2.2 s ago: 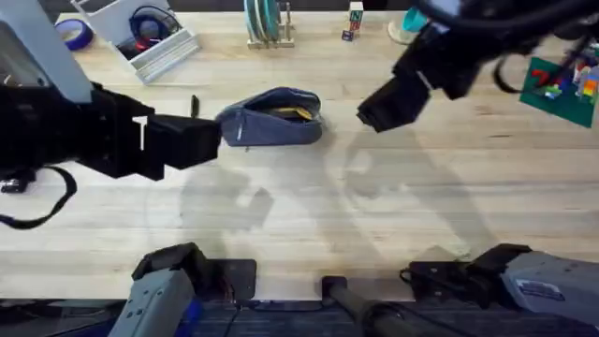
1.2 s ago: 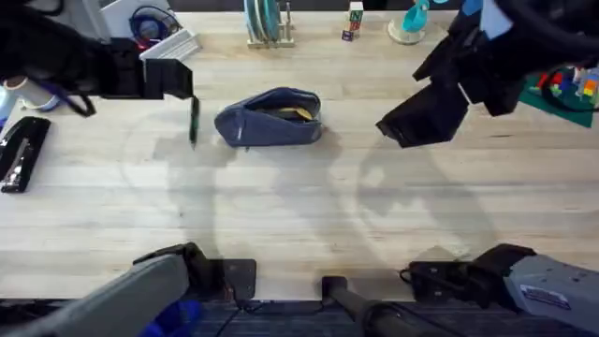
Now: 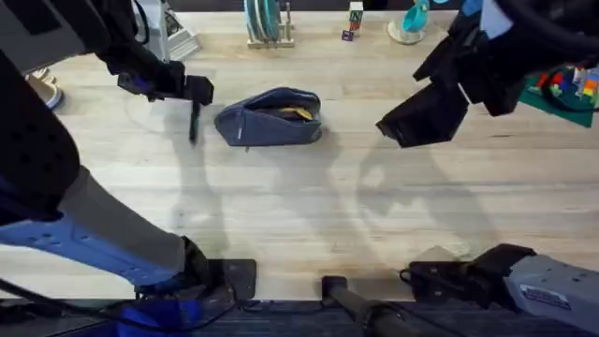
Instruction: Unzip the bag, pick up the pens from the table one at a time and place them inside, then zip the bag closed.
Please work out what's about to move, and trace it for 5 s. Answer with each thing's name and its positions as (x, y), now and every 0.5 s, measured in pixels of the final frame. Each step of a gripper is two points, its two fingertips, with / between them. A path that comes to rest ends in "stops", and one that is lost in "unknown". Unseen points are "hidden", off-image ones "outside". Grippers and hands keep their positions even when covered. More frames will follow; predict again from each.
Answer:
dark pen with teal end: (194, 121) (194, 121) (190, 120) (186, 120) (175, 120) (162, 116) (147, 111) (150, 94) (180, 86) (202, 72) (224, 68)
robot's left gripper: (166, 96)/(204, 99) (172, 103)/(208, 105) (194, 103)/(194, 103) (194, 103)/(194, 103) (189, 108)/(189, 108) (164, 81)/(164, 81) (152, 85)/(152, 85) (162, 65)/(162, 65) (194, 66)/(194, 66) (227, 54)/(227, 54) (255, 50)/(255, 50)

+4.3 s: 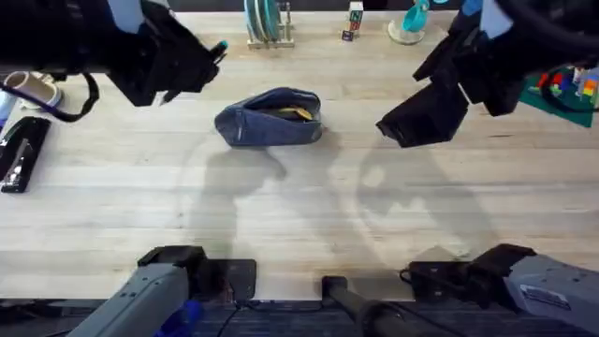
dark pen with teal end: (193, 74) (215, 70) (237, 65) (259, 75) (275, 88) (283, 96) hidden hidden hidden hidden hidden
robot's left gripper: (211, 56)/(211, 56) (248, 51)/(248, 51) (261, 48)/(261, 48) (274, 57)/(274, 57) (294, 80)/(294, 81) (299, 92)/(299, 92) (301, 105)/(301, 105) (295, 107)/(295, 107) (289, 90)/(300, 125) (289, 86)/(301, 121) (279, 43)/(304, 78)

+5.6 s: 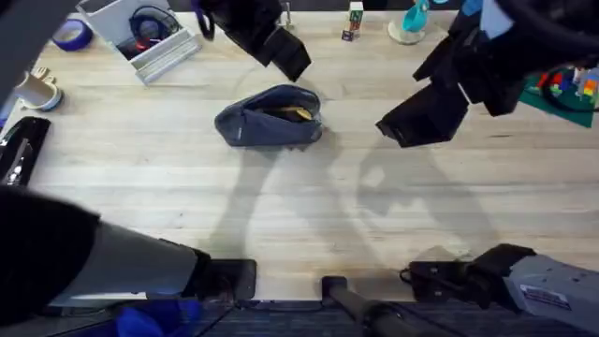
robot's left gripper: (256, 43)/(293, 71) (217, 51)/(264, 79) (176, 87)/(224, 110) (163, 77)/(199, 96) (181, 87)/(199, 111) (189, 93)/(202, 126) (189, 92)/(201, 127) (187, 90)/(200, 125) stops
robot's right gripper: (380, 119)/(414, 75) (379, 118)/(414, 74) (377, 113)/(412, 69) (377, 112)/(412, 68) (376, 112)/(411, 68) (366, 116)/(399, 76) (366, 116)/(399, 77) (356, 97)/(395, 64) (325, 104)/(380, 76) (282, 119)/(337, 102) (255, 124)/(308, 112)

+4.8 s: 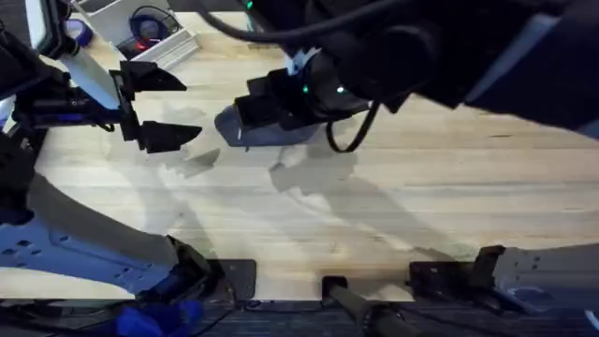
robot's right gripper: (264, 117)/(319, 105) (248, 138)/(299, 127) (219, 139)/(270, 128) (211, 138)/(259, 128) (215, 133)/(260, 123) (218, 125)/(261, 115) (224, 122)/(264, 112) (233, 117)/(263, 110) (240, 114)/(256, 110) (244, 111)/(248, 110) (246, 111)/(246, 111)

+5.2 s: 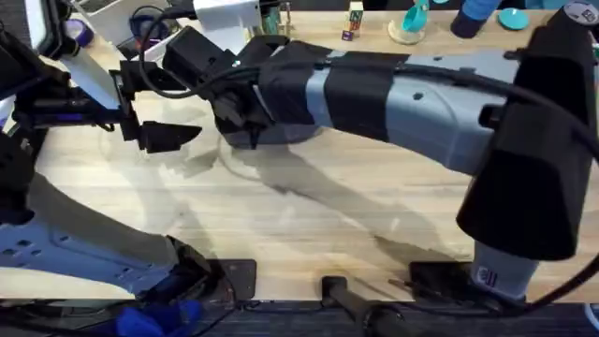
robot's left gripper: (186, 88)/(200, 124) (186, 85)/(200, 121) (185, 78)/(201, 113) (192, 78)/(206, 111) (210, 87)/(219, 116) (223, 93)/(229, 115) (229, 96)/(233, 113) (232, 105)/(232, 105) stops
robot's right gripper: (247, 112)/(248, 112) (248, 112)/(248, 112) (249, 107)/(249, 107) (249, 107)/(249, 107) (249, 107)/(249, 107) (249, 107)/(249, 107) (249, 107)/(249, 107) (249, 107)/(249, 107) (255, 110)/(255, 110) (269, 109)/(269, 109) (284, 109)/(284, 109)

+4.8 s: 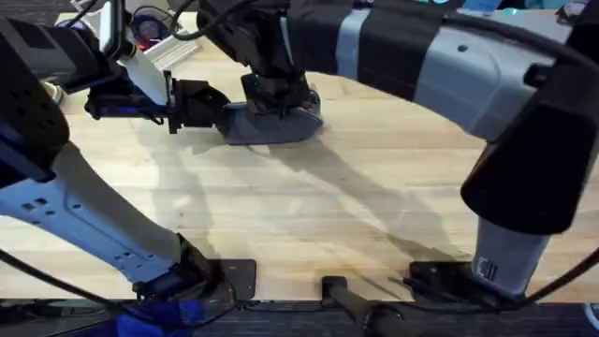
robot's right gripper: (280, 109)/(280, 108) (291, 109)/(291, 109) (294, 109)/(294, 109) (298, 106)/(298, 106) (310, 107)/(310, 107) (320, 106)/(320, 106) (329, 109)/(329, 109) (331, 109)/(331, 109) (337, 115)/(338, 115) (344, 126)/(344, 126) (355, 137)/(355, 137)

